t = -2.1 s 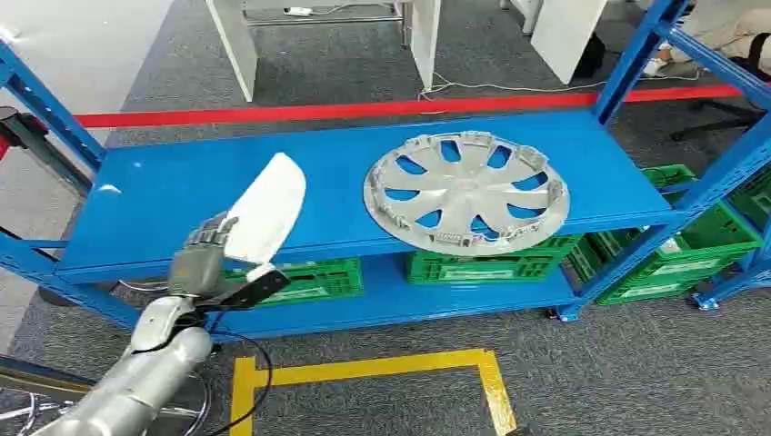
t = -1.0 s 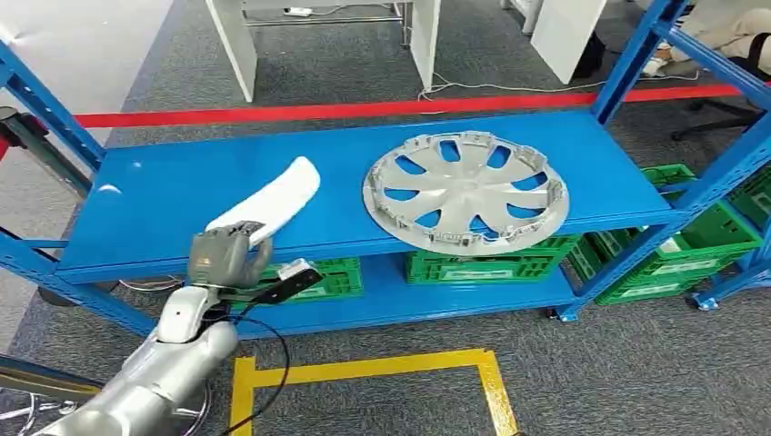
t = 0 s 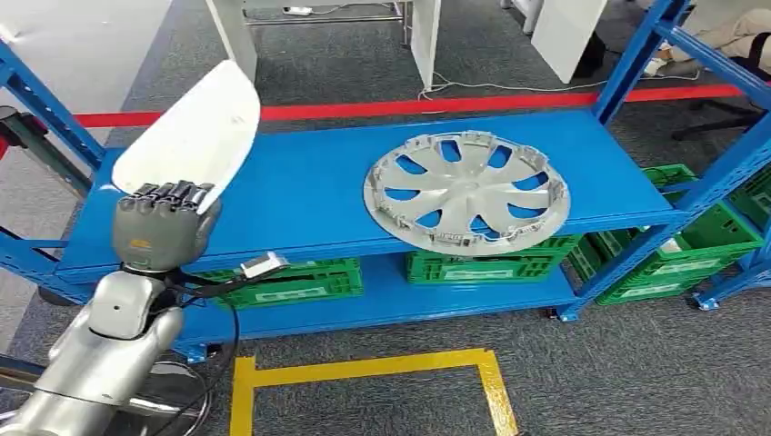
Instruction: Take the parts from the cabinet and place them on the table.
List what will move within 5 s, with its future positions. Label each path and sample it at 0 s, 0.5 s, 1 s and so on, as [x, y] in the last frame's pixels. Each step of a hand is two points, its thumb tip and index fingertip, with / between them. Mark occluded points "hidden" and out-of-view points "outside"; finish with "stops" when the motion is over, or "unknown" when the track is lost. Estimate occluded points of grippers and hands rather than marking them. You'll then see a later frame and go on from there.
white curved plastic cover: [195, 145] [195, 158] [170, 175] [153, 181] [142, 179] [151, 172] [159, 171] [153, 175] [151, 178] [156, 177] [160, 170]
left robot hand: [216, 199]/[212, 185] [216, 206]/[214, 195] [193, 223]/[190, 212] [178, 230]/[175, 218] [167, 229]/[166, 217] [179, 223]/[175, 212] [187, 220]/[183, 208] [181, 223]/[177, 211] [178, 224]/[172, 213] [178, 223]/[172, 212] [181, 216]/[175, 205]

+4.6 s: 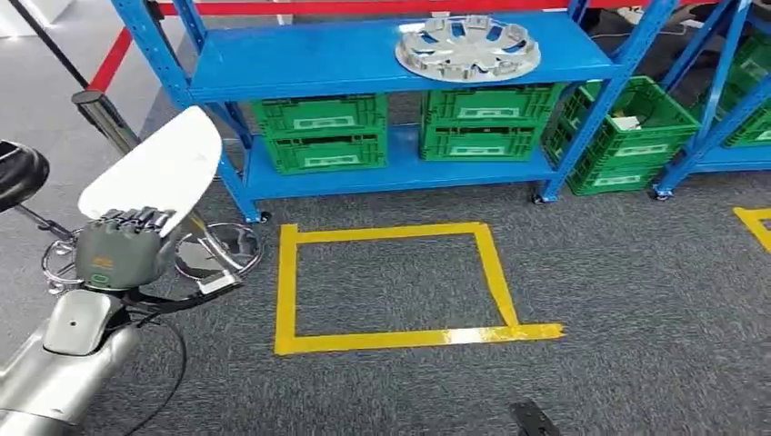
white curved plastic cover: [157, 177] [160, 168] [164, 160] [168, 153] [169, 152] [169, 151] [173, 149] [174, 145] [174, 143] [173, 144] [166, 143]
black round wired button: hidden hidden hidden hidden hidden hidden [83, 184] hidden hidden [291, 136] [371, 129]
left robot hand: [178, 223]/[172, 212] [182, 215]/[176, 203] [185, 206]/[179, 195] [188, 200]/[182, 188] [191, 198]/[185, 186] [193, 196]/[187, 184] [197, 194]/[192, 182] [198, 190]/[192, 179] [199, 188]/[193, 176] [198, 187]/[192, 177] [192, 187]/[186, 176]
standing person's hand: outside outside outside outside outside outside [84, 189]/[72, 196] [122, 171]/[110, 178] [199, 149]/[189, 154] [289, 141]/[280, 144] [367, 133]/[358, 135]

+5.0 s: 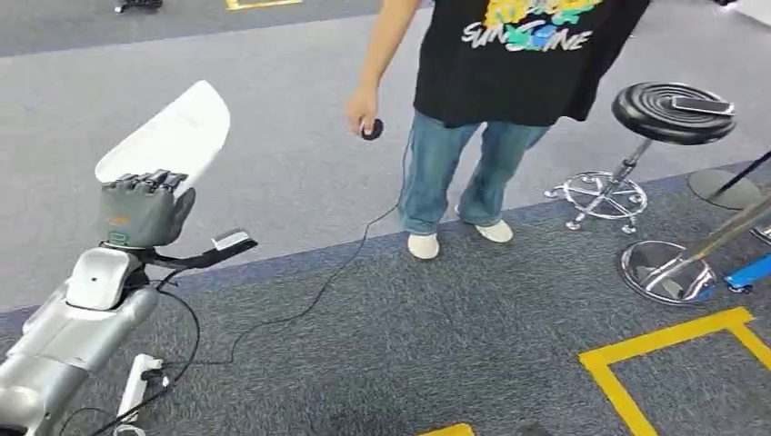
white curved plastic cover: [166, 143] [169, 146] [172, 149] [177, 150] [181, 148] [178, 150] [179, 151] [175, 152] [171, 153] stops
black round wired button: [371, 129] [413, 132] [454, 135] [457, 136] [445, 135] [454, 133] [452, 129] [452, 122] [453, 116] [462, 105] [471, 105]
standing person's hand: [367, 133]/[358, 135] [409, 136]/[399, 138] [451, 140]/[440, 141] [453, 141]/[443, 142] [442, 139]/[432, 141] [450, 138]/[439, 139] [448, 133]/[438, 135] [449, 126]/[439, 128] [450, 119]/[440, 121] [458, 109]/[449, 110] [470, 108]/[459, 110]

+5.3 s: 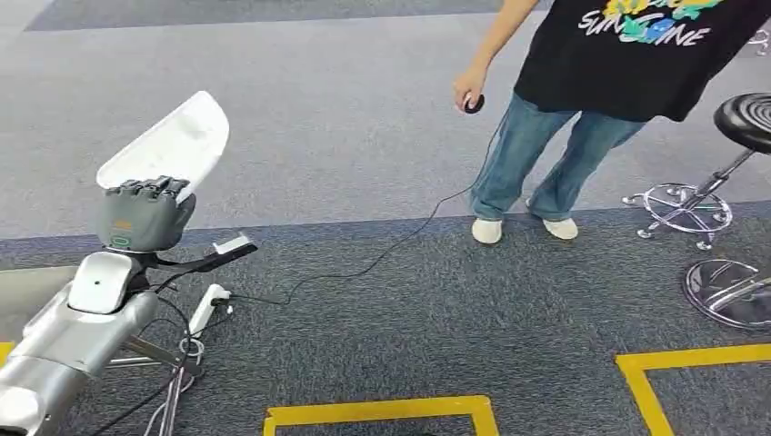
white curved plastic cover: [166, 149] [166, 149] [165, 149] [153, 147] [157, 147] [159, 146] [157, 146] [157, 146] [154, 146] [154, 146] [149, 151]
black round wired button: [472, 104] [537, 112] [601, 121] [670, 132] [742, 154] hidden hidden hidden hidden hidden hidden
left robot hand: [193, 193]/[188, 181] [192, 193]/[187, 181] [192, 194]/[187, 182] [182, 192]/[177, 180] [186, 191]/[180, 180] [188, 191]/[182, 180] [186, 190]/[180, 178] [186, 190]/[180, 178] [183, 190]/[177, 178] [183, 190]/[177, 178] [178, 195]/[172, 183]
standing person's hand: [471, 106]/[460, 110] [535, 115]/[523, 118] [598, 124]/[586, 126] [665, 135]/[652, 137] [736, 158]/[723, 159] outside outside outside outside outside outside

